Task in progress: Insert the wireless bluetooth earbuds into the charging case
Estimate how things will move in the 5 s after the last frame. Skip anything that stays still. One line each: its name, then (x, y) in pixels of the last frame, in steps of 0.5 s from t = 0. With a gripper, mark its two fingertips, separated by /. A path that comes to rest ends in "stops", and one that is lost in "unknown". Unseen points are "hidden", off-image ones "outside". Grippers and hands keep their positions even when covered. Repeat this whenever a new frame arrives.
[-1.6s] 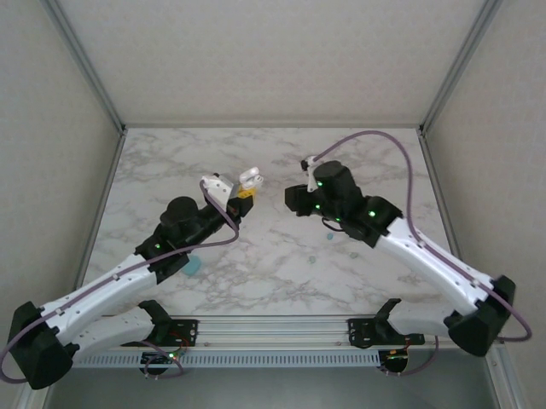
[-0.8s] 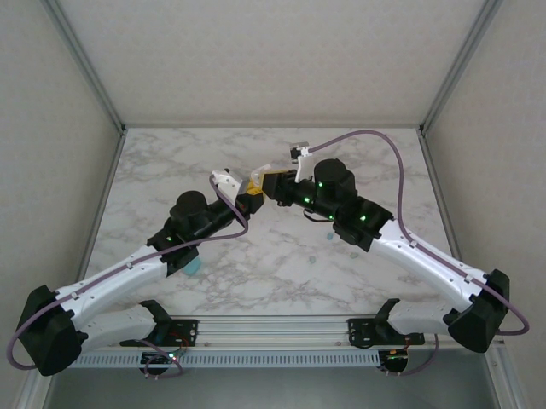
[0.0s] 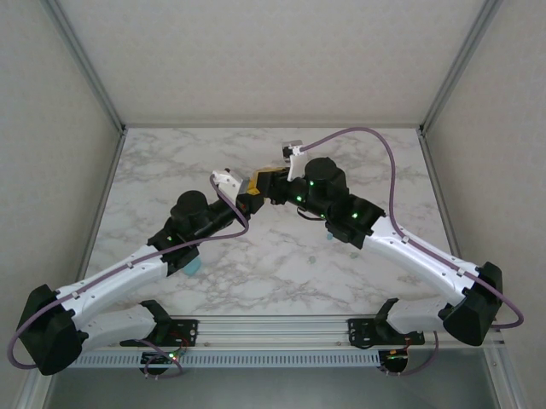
white charging case: (264, 174) (263, 174) (263, 174) (268, 178) (279, 184) (282, 191) (281, 193) hidden hidden (284, 197) (284, 197)
robot's left gripper: (261, 182)/(265, 186) (261, 183)/(265, 186) (261, 182)/(265, 186) (261, 183)/(265, 187) (275, 189)/(278, 194) (278, 195)/(281, 200) (277, 193)/(280, 198) (284, 186)/(288, 189) (299, 198)/(303, 198) (287, 199)/(292, 198) (279, 201)/(290, 198)
robot's right gripper: (256, 174)/(262, 173) (257, 178)/(264, 176) (258, 180)/(267, 177) (268, 171)/(280, 168) (287, 162)/(301, 164) (277, 175)/(292, 177) (283, 180)/(297, 181) (320, 181)/(338, 183) (336, 196)/(353, 201) (335, 200)/(351, 207) (333, 200)/(349, 207)

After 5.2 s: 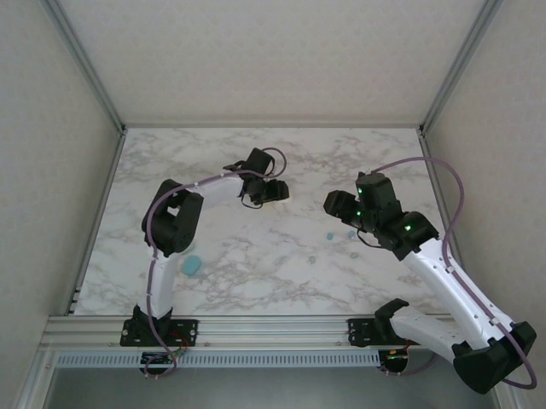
blue charging case: (191, 265) (191, 265) hidden hidden hidden hidden (245, 219) (254, 215) (266, 211) (275, 207) (275, 206)
robot's left gripper: (272, 199)/(286, 196) (225, 198)/(244, 195) (170, 256)/(196, 250) (180, 266)/(205, 263) (190, 269)/(208, 268) (194, 268)/(206, 267) (224, 235)/(235, 238) (261, 217)/(267, 225) (268, 210)/(273, 220) stops
robot's right gripper: (330, 201)/(346, 208) (313, 203)/(330, 210) (295, 196)/(312, 202) (295, 196)/(312, 202) (295, 197)/(313, 203) (296, 198)/(313, 205) (304, 202)/(318, 210) (296, 202)/(304, 209) (280, 204)/(287, 211) (275, 206)/(282, 212) (275, 208)/(281, 212)

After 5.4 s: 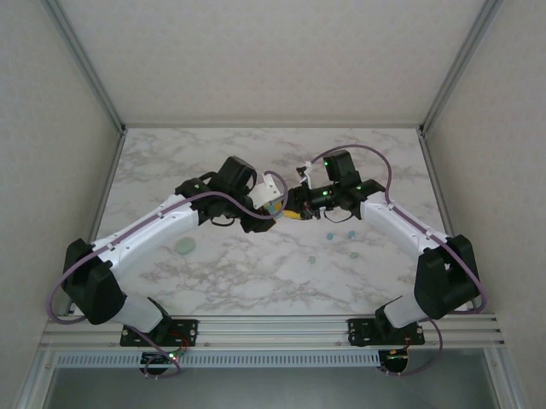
blue charging case: (274, 206) (277, 194) (275, 181) (272, 168) (271, 165) (269, 164) (269, 164) (270, 166) (273, 169) (276, 173) (276, 166)
robot's left gripper: (268, 212)/(273, 221) (249, 188)/(263, 206) (254, 169)/(265, 187) (264, 160)/(273, 179) (268, 161)/(275, 178) (272, 161)/(278, 175) (272, 161)/(278, 174) (273, 161)/(277, 171) (280, 173)/(283, 184) (280, 175)/(283, 186) (276, 160)/(282, 176)
robot's right gripper: (276, 209)/(279, 213) (284, 192)/(286, 195) (285, 166)/(284, 171) (281, 166)/(280, 171) (279, 162)/(278, 167) (278, 162)/(277, 167) (278, 163)/(276, 168) (278, 161)/(277, 167) (279, 168)/(281, 177) (280, 177)/(281, 181) (281, 164)/(280, 170)

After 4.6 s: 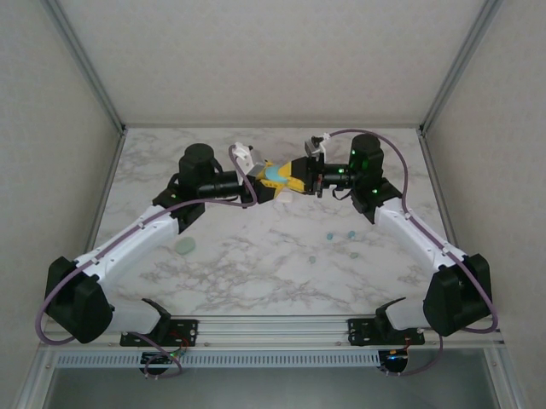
robot's left gripper: (280, 173)/(283, 184) (276, 159)/(282, 175) (276, 161)/(281, 175) (277, 166)/(282, 178) (281, 168)/(285, 179) (285, 173)/(289, 183) (286, 174)/(290, 183) (286, 178)/(290, 188) (285, 177)/(289, 187) (279, 181)/(283, 191) (272, 179)/(277, 190)
robot's right gripper: (280, 175)/(280, 179) (281, 162)/(280, 168) (281, 163)/(279, 169) (281, 168)/(281, 173) (283, 165)/(285, 176) (288, 182)/(301, 181) (291, 182)/(307, 180) (295, 171)/(312, 170) (295, 167)/(314, 168) (344, 172)/(361, 175) (359, 229)/(368, 233)

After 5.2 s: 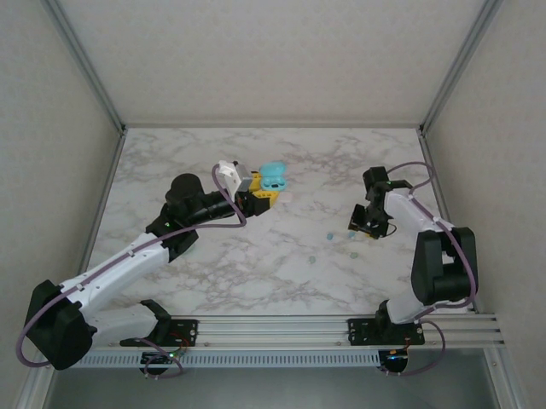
blue earbud: (352, 234) (352, 234) (352, 234) (352, 234) (352, 234) hidden hidden (296, 188) (289, 187) (281, 185) (274, 183)
robot's right gripper: (355, 231)/(365, 235) (350, 231)/(359, 234) (348, 234)/(355, 236) (349, 233)/(355, 234) (349, 233)/(352, 234) (315, 198)/(317, 200) (307, 187)/(307, 190) (295, 183)/(296, 185) (280, 180)/(282, 181) (274, 178)/(276, 180) (274, 177)/(276, 179)

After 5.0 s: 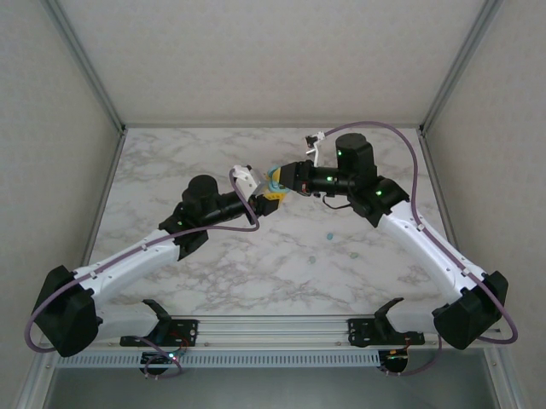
blue charging case: (278, 180) (280, 181) (280, 180) (279, 177) (276, 174) (270, 173) (268, 174) stops
blue earbud: (274, 183) (276, 184) (276, 183) (275, 182) (272, 180) (265, 180) (264, 181) stops
robot's left gripper: (278, 182)/(284, 192) (279, 183)/(285, 192) (278, 182)/(284, 192) (278, 180)/(284, 190) (274, 177)/(281, 187) (266, 176)/(273, 186) (266, 177)/(273, 187) stops
robot's right gripper: (274, 178)/(276, 179) (275, 179)/(278, 181) (277, 178)/(282, 180) (277, 178)/(284, 181) (331, 177)/(342, 180) (334, 235)/(345, 239) (321, 241)/(332, 245) (309, 230)/(320, 233) (310, 218)/(321, 219) (315, 229)/(326, 228) (319, 231)/(331, 230)

